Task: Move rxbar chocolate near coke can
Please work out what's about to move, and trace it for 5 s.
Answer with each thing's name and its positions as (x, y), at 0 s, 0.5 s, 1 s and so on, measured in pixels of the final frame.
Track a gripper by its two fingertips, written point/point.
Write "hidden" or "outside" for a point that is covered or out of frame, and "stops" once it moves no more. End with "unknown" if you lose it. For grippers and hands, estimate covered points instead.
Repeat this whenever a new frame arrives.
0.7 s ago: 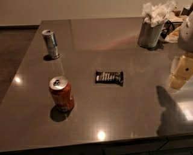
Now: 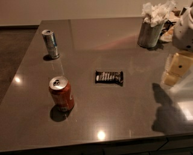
black rxbar chocolate bar: (109, 78) (109, 78) (109, 78) (109, 78) (109, 78) (109, 78) (108, 79) (107, 82) (101, 87) (96, 92) (93, 96)
robot gripper: (165, 87)/(167, 67) (142, 82)/(143, 64) (128, 84)/(128, 67) (120, 87)/(120, 71) (115, 88)/(115, 70) (111, 89)/(110, 70) (109, 88)/(108, 74) (108, 88)/(106, 78) (102, 92)/(100, 82) (97, 98)/(94, 87) (95, 101)/(92, 91)

